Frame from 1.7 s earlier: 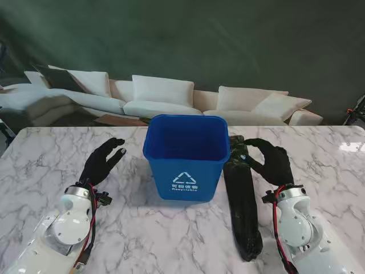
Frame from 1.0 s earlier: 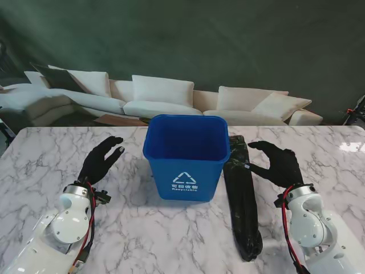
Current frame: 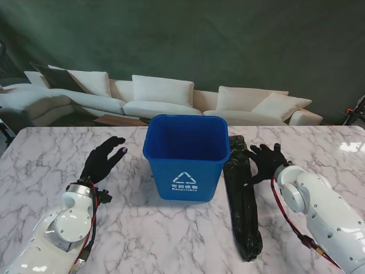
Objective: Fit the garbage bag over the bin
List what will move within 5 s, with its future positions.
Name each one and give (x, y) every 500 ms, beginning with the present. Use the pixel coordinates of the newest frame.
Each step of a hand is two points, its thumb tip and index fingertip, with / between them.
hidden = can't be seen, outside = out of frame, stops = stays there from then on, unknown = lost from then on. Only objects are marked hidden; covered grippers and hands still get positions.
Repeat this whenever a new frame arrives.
black garbage bag: (242, 197) (242, 197) (242, 198) (246, 197) (252, 192) (263, 172) (276, 132) (274, 92) (245, 70) (210, 72) (196, 92)
right robot hand: (245, 184)/(244, 151) (239, 180)/(236, 154) (235, 175)/(232, 158) (231, 173)/(231, 161) (237, 169)/(236, 158) (253, 150)/(251, 140) (269, 111)/(269, 100) (267, 71)/(269, 57) (236, 44)/(239, 29) (202, 41)/(204, 27) (189, 66)/(191, 52)

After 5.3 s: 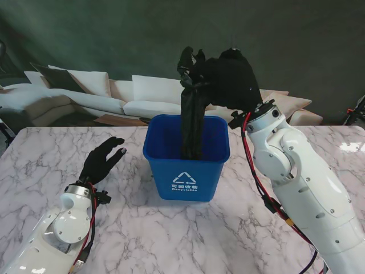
black garbage bag: (193, 108) (194, 122) (191, 128) (184, 132) (180, 136) (178, 137) (179, 137) (179, 138) (176, 139) (179, 136) (183, 132)
left robot hand: (124, 150)/(123, 140) (127, 151)/(125, 142) (129, 152)/(128, 142) (124, 151)/(121, 136) (131, 134)/(128, 103) (144, 125)/(152, 90) (155, 121)/(172, 93) (164, 118)/(172, 111) (163, 116)/(170, 112) (163, 110)/(170, 107) (165, 102)/(170, 100)
right robot hand: (186, 87)/(188, 73) (190, 108)/(192, 95) (186, 117)/(188, 105) (175, 125)/(176, 113) (171, 132)/(173, 120) (171, 134)/(172, 122) (171, 134)/(172, 122) (171, 135)/(172, 122) (170, 135)/(170, 119) (175, 139)/(173, 111) (182, 142)/(178, 104)

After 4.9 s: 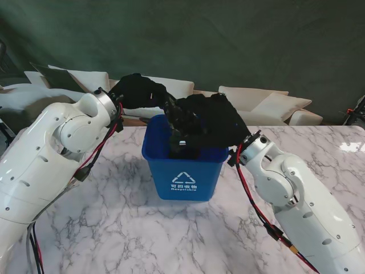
black garbage bag: (182, 133) (184, 129) (190, 126) (191, 125) (192, 124) (196, 124) (194, 119) (186, 116) (188, 113) (183, 114) (178, 117)
left robot hand: (164, 104)/(170, 102) (168, 95)/(173, 91) (169, 91)/(174, 87) (168, 89)/(175, 85) (171, 88)/(178, 84) (173, 88)/(181, 84) (167, 83)/(175, 79) (153, 79)/(161, 74) (149, 85)/(159, 72) (137, 92)/(148, 64) (129, 92)/(145, 60)
right robot hand: (181, 143)/(176, 103) (188, 138)/(193, 106) (195, 122)/(204, 96) (200, 116)/(209, 86) (192, 107)/(201, 84) (191, 102)/(197, 88) (195, 94)/(198, 83) (200, 95)/(202, 84) (207, 96)/(209, 86) (204, 100)/(207, 89) (200, 104)/(202, 93)

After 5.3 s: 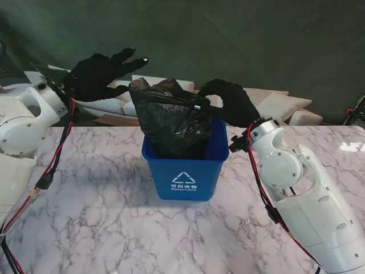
black garbage bag: (175, 120) (175, 119) (174, 113) (175, 113) (179, 119) (182, 123) (183, 121) (184, 124) (177, 117) (172, 111) (179, 115)
left robot hand: (128, 88)/(147, 60) (130, 96)/(144, 85) (122, 92)/(125, 82) (119, 97)/(122, 88) (122, 106)/(126, 97) (127, 112)/(130, 103) (130, 112)/(133, 103) (134, 114)/(137, 105) (121, 105)/(125, 95) (111, 103)/(115, 91) (129, 113)/(133, 103)
right robot hand: (196, 107)/(198, 95) (199, 101)/(201, 90) (206, 97)/(209, 86) (212, 104)/(216, 93) (216, 118)/(217, 97) (218, 126)/(214, 88) (220, 126)/(217, 78) (212, 136)/(211, 90) (206, 111)/(204, 88) (208, 95)/(203, 80) (208, 114)/(199, 89)

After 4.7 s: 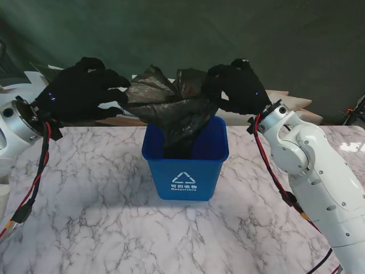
black garbage bag: (176, 110) (181, 120) (184, 122) (185, 120) (183, 121) (181, 123) (181, 125) (181, 125) (171, 102) (175, 107) (178, 116)
left robot hand: (122, 111)/(126, 101) (135, 115)/(138, 105) (137, 118)/(145, 100) (134, 121)/(150, 87) (123, 110)/(137, 70) (125, 100)/(141, 61) (138, 101)/(159, 74) (140, 102)/(158, 97) (117, 103)/(121, 89) (117, 126)/(118, 111) (112, 137)/(115, 125)
right robot hand: (211, 102)/(205, 87) (205, 124)/(194, 90) (204, 128)/(192, 93) (206, 122)/(195, 96) (203, 120)/(193, 100) (200, 121)/(189, 103) (198, 121)/(187, 104) (198, 120)/(186, 102) (210, 112)/(201, 93) (221, 111)/(213, 94) (224, 114)/(216, 97)

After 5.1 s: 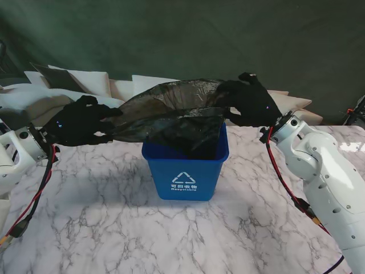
black garbage bag: (178, 117) (178, 117) (180, 115) (181, 116) (180, 127) (181, 135) (182, 136) (182, 142) (181, 148) stops
left robot hand: (111, 138)/(115, 127) (115, 130)/(118, 117) (112, 124)/(115, 113) (100, 117)/(105, 107) (107, 134)/(112, 125) (113, 140)/(117, 131) (114, 144)/(119, 136) (114, 150)/(118, 141) (112, 156)/(117, 148) (110, 165)/(116, 157) (110, 164)/(116, 156)
right robot hand: (224, 114)/(217, 97) (227, 118)/(218, 100) (234, 116)/(225, 100) (239, 115)/(231, 99) (239, 129)/(231, 112) (237, 152)/(233, 126) (239, 152)/(231, 133) (242, 160)/(233, 142) (241, 166)/(232, 148) (240, 167)/(232, 150) (238, 168)/(230, 151)

